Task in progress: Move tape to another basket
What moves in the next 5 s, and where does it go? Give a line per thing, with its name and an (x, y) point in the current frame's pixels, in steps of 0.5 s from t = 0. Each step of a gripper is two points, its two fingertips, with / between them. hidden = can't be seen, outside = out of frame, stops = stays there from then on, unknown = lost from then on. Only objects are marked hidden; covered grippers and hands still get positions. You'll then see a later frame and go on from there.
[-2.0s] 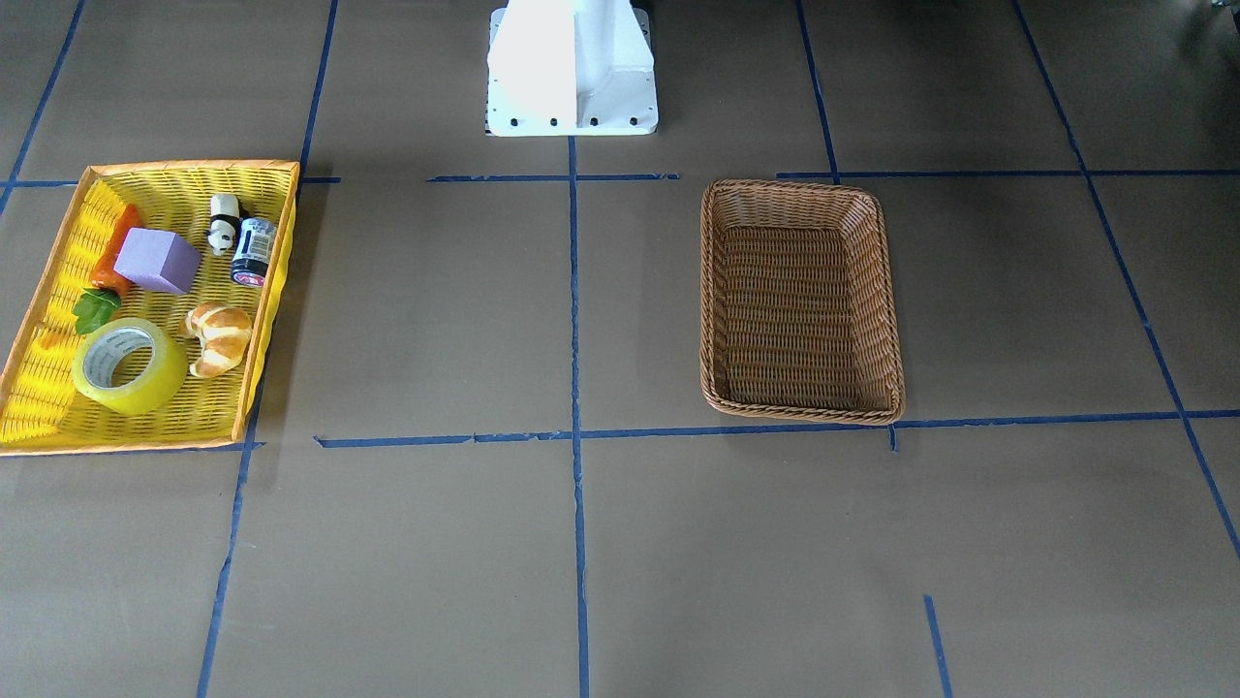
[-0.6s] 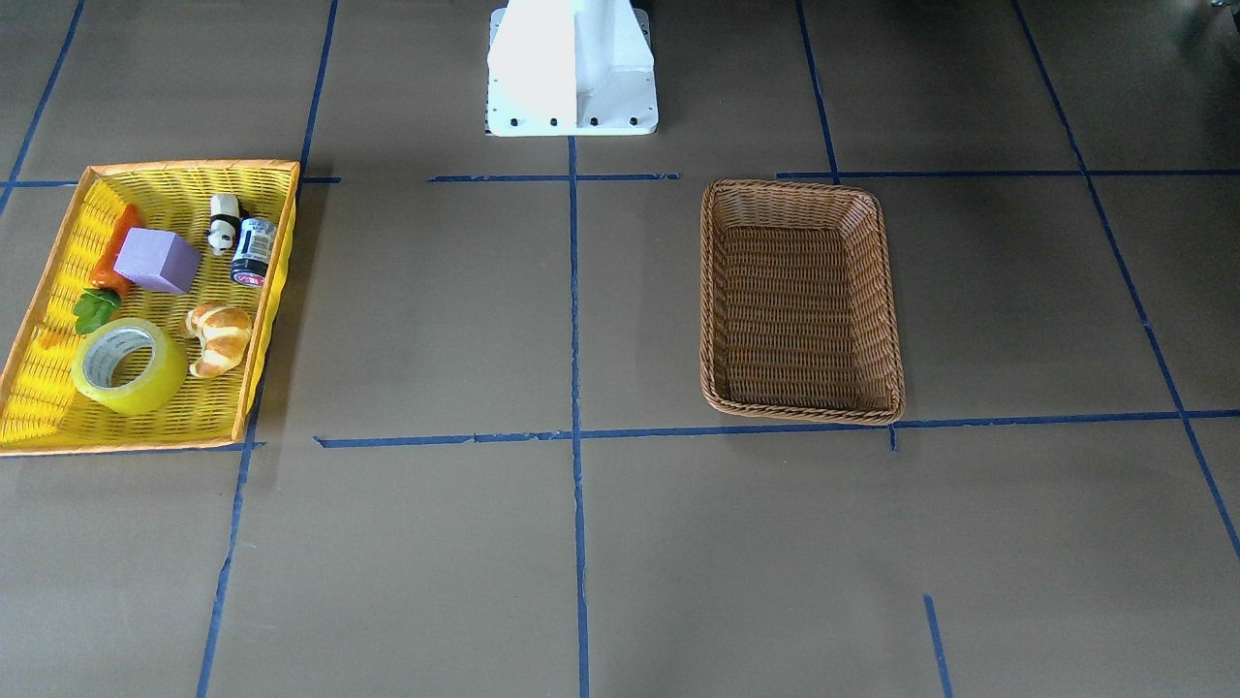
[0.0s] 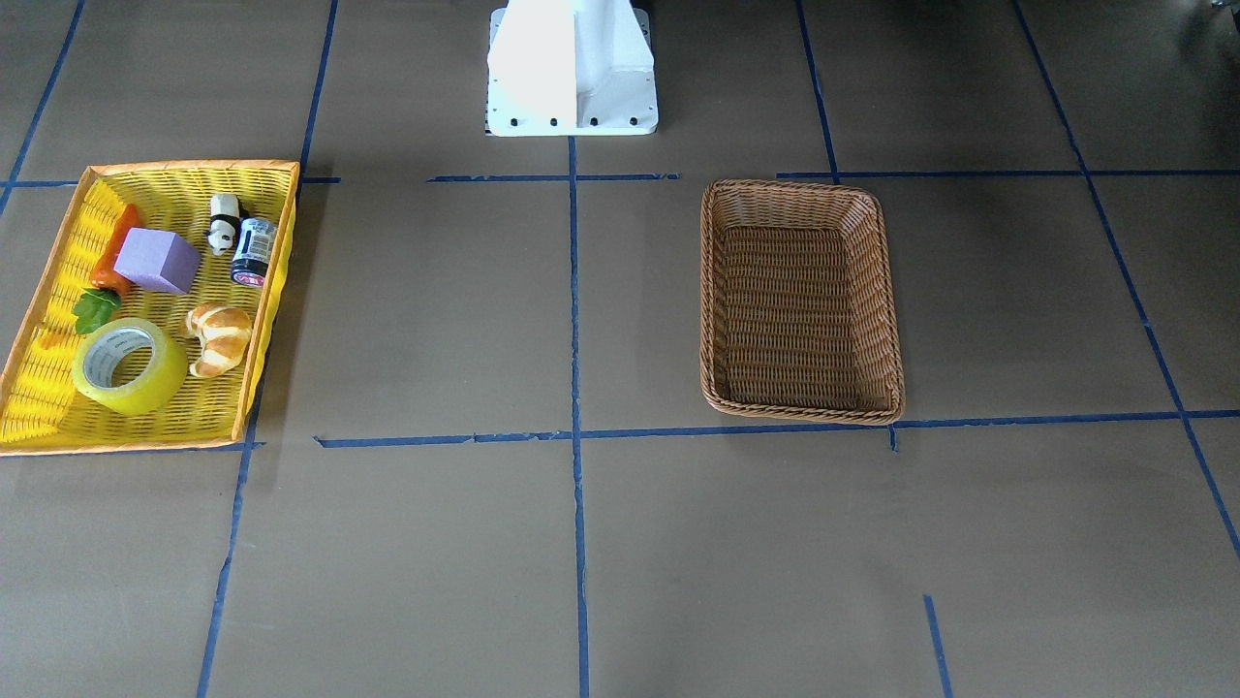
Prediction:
yellow tape roll: (130, 366) (130, 366) (130, 366) (130, 366) (130, 366) (130, 366) (130, 366) (130, 366) (123, 361) (103, 348) (142, 334)
robot's right gripper: outside outside outside outside (58, 320)/outside (91, 343)/(14, 350) (119, 351)/(44, 358) (139, 360)/(65, 368) (137, 365)/(76, 372) (93, 362)/(78, 363) (47, 339)/(33, 341)

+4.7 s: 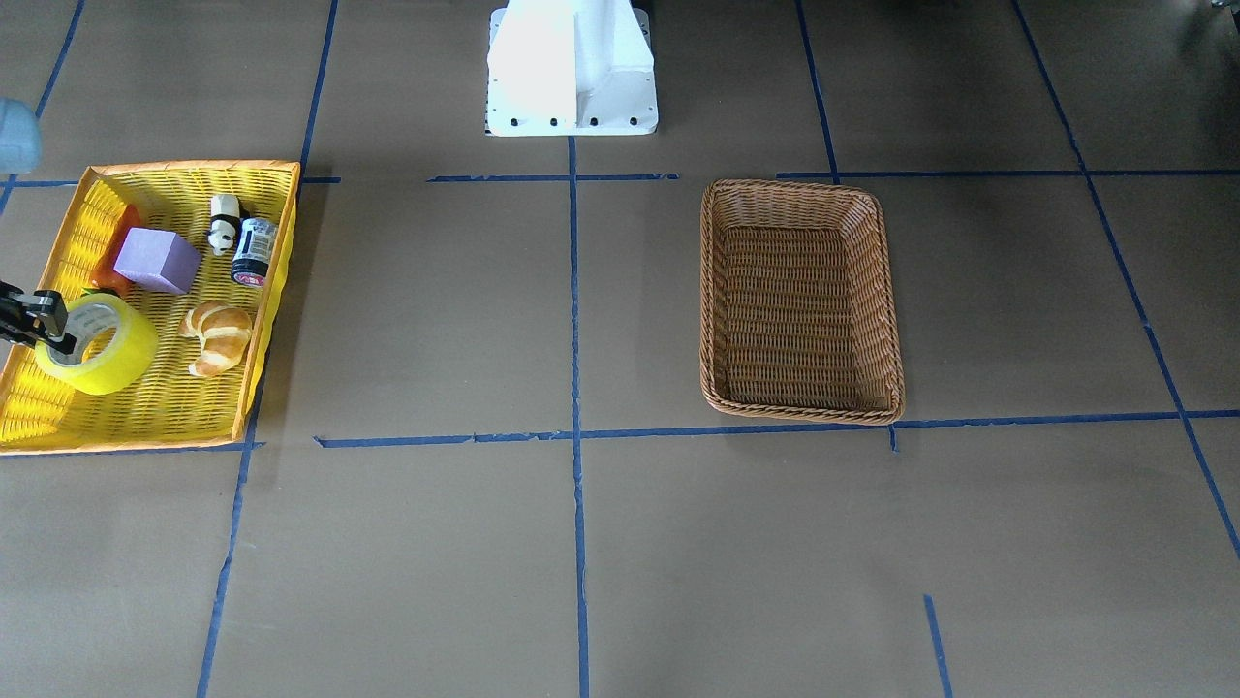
yellow tape roll: (97, 343) (164, 330) (231, 317) (322, 285) (418, 224) (465, 151) (502, 82) (517, 34) (525, 23) (532, 12) (540, 5)
robot's left gripper: outside outside outside (1194, 268)/(1138, 260) (984, 253)/(939, 252) (863, 211)/(831, 204) (801, 155)/(791, 130) (743, 94)/(745, 55) (654, 29)/outside outside outside
robot's right gripper: (74, 352)/(59, 354) (49, 341)/(36, 344) (142, 343)/(129, 345) (308, 287)/(298, 289) (410, 229)/(401, 232) (458, 160)/(452, 166) (495, 94)/(491, 103) (509, 47)/(506, 57) (514, 27)/(511, 37) (522, 16)/(520, 26) outside/(531, 10)

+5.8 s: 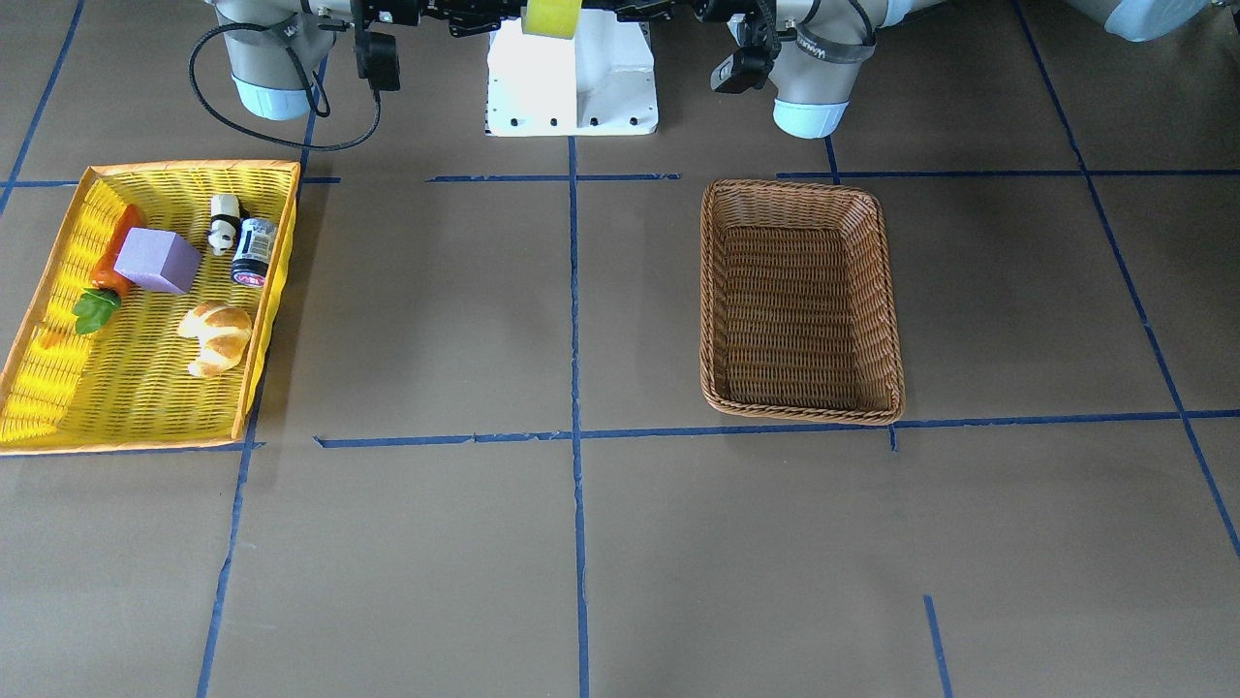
yellow tape roll: (552, 2) (554, 3) (558, 4) (565, 5) (584, 27) (610, 62) (640, 111) (674, 184) (737, 215) (768, 243) (790, 271)
robot's left gripper: outside outside outside outside outside (592, 14)/(595, 5) (616, 115)/(614, 108) (642, 182)/(634, 178) (699, 215)/(687, 213) (750, 243)/(737, 242) (769, 280)/(756, 280)
robot's right gripper: outside/(541, 8) (546, 4)/(543, 13) (548, 1)/(546, 10) outside/(541, 24) outside/(533, 28) outside/(523, 43) (501, 80)/(480, 133) (460, 191)/(414, 235) (385, 292)/(314, 317) (286, 337)/(198, 355) (72, 332)/outside

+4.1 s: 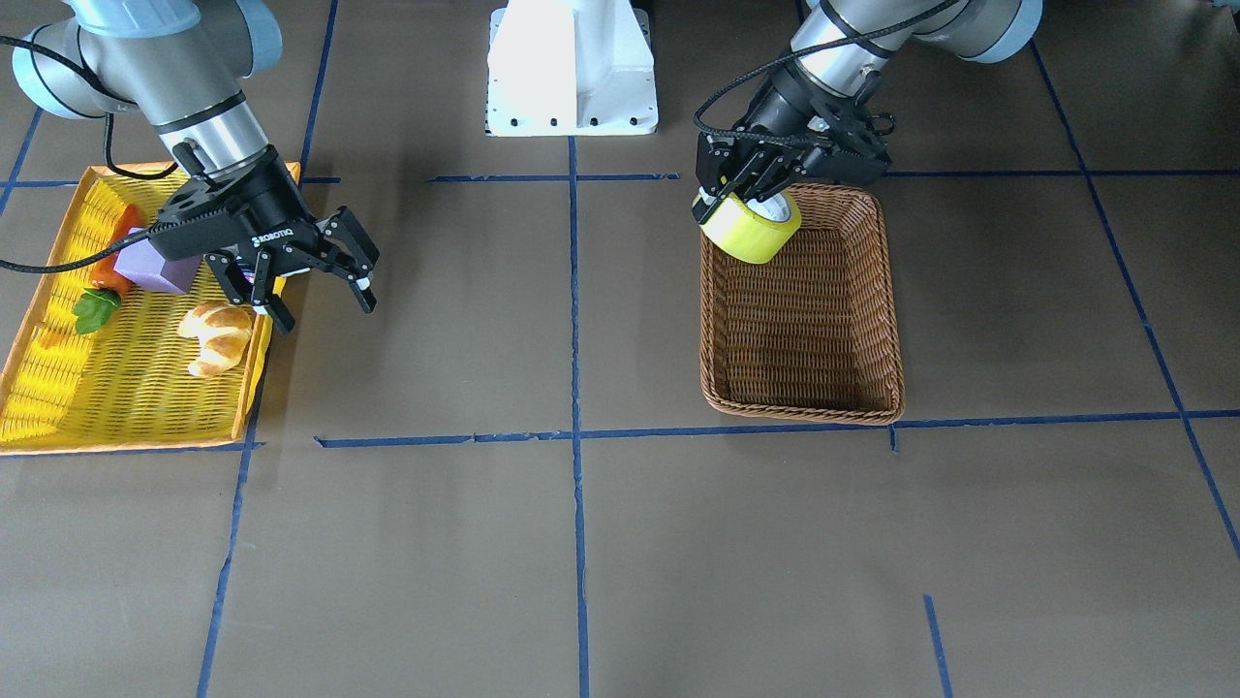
yellow tape roll: (750, 221) (772, 248) (794, 276) (805, 295) (803, 304) stops
robot's left gripper: (711, 219)/(698, 217) (756, 252)/(742, 251) (770, 283)/(757, 283) (776, 300)/(762, 299) (810, 308)/(757, 306) (847, 271)/(777, 267) (943, 250)/(866, 242) (1104, 241)/(1025, 230) (1204, 242)/(1132, 234) outside/(1206, 232) outside
robot's right gripper: (370, 305)/(296, 326) (251, 339)/(160, 359) (37, 330)/outside outside outside outside outside outside outside stops

